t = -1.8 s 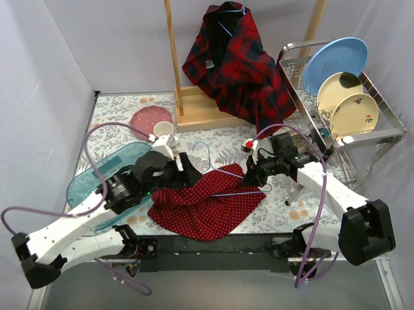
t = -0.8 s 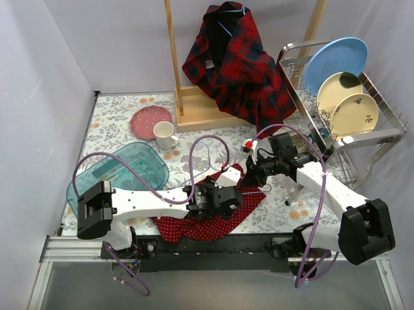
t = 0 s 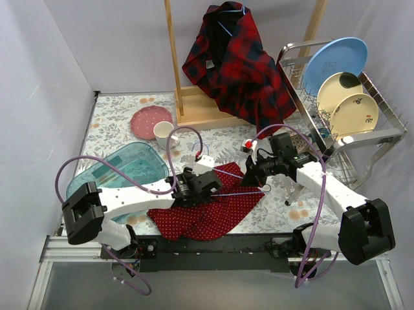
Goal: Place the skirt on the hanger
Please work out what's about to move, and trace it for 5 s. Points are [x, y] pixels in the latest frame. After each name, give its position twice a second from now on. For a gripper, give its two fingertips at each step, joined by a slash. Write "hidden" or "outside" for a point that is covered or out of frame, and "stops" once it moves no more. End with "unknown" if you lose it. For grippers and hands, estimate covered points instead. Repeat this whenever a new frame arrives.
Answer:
red polka-dot skirt: [206, 205] [206, 205] [206, 205] [204, 212] [203, 218] [205, 221] [206, 220] [208, 222] [217, 224] [220, 217] [219, 202]
light blue wire hanger: [214, 178] [214, 178] [213, 179] [212, 179] [210, 180] [210, 180] [210, 178] [210, 179] [209, 180] [209, 174] [210, 162]
robot's left gripper: [189, 187]/[203, 191] [198, 190]/[202, 191] [205, 184]/[207, 185] [210, 202]/[212, 203] [213, 207]/[224, 217] [236, 204]/[252, 212] [236, 199]/[237, 200] [252, 211]/[253, 211] [274, 231]/[275, 232] [235, 195]/[249, 205] [177, 185]/[191, 194]
robot's right gripper: [240, 184]/[240, 184] [240, 184]/[240, 184] [240, 184]/[240, 184] [238, 185]/[238, 185] [238, 186]/[238, 186] [237, 185]/[237, 185] [237, 183]/[237, 183] [237, 184]/[237, 184] [237, 184]/[237, 184] [238, 184]/[238, 184] [240, 172]/[240, 172]

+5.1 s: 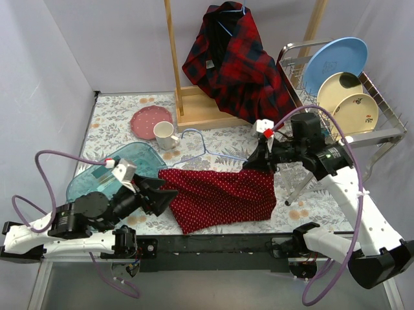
red polka-dot skirt: [219, 198] [228, 174] [232, 161] [233, 157] [231, 155] [226, 153] [227, 154] [222, 160] [218, 153] [217, 142] [218, 143]
light blue wire hanger: [211, 159] [219, 136] [223, 123] [224, 119] [224, 116] [224, 117] [223, 119] [221, 121] [221, 114] [224, 107] [224, 108]
robot's left gripper: [166, 181]/[178, 190] [166, 167]/[183, 181] [175, 154]/[194, 160] [173, 141]/[186, 142] [185, 142]/[185, 142] [186, 123]/[187, 123] [181, 122]/[182, 122] [166, 124]/[182, 124] [166, 132]/[181, 136] [239, 174]/[259, 189] [248, 163]/[254, 165]
robot's right gripper: [242, 165]/[242, 165] [254, 149]/[254, 149] [258, 139]/[258, 139] [259, 136]/[259, 136] [259, 135]/[259, 135] [257, 136]/[257, 136] [256, 138]/[256, 138] [254, 141]/[254, 141] [252, 136]/[252, 136] [250, 127]/[250, 127] [249, 128]/[249, 128]

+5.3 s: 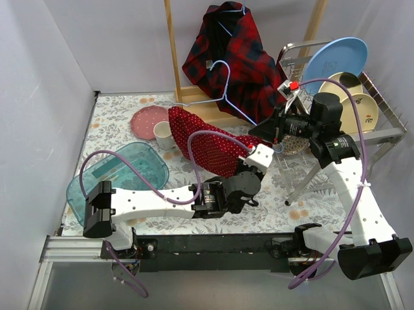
red polka-dot skirt: [218, 143] [225, 152] [221, 149] [225, 147] [230, 118] [222, 87] [207, 68] [206, 69] stops
light blue wire hanger: [223, 108] [222, 110] [222, 110] [223, 107] [233, 73] [224, 40] [206, 24] [202, 28] [203, 31] stops
robot's left gripper: [257, 161]/[259, 161] [271, 147]/[273, 148] [262, 150]/[279, 164] [227, 161]/[242, 171] [164, 147]/[191, 152] [154, 157]/[180, 161] [153, 159]/[179, 162] [153, 159]/[180, 162] [152, 160]/[179, 164] [158, 157]/[184, 161] [146, 130]/[172, 127]
robot's right gripper: [248, 130]/[248, 130] [247, 132]/[247, 132] [247, 135]/[247, 135] [249, 132]/[249, 132] [260, 103]/[260, 103] [246, 66]/[246, 66] [223, 47]/[223, 47] [216, 47]/[216, 47] [215, 53]/[216, 52] [223, 61]/[239, 48] [259, 104]/[281, 83]

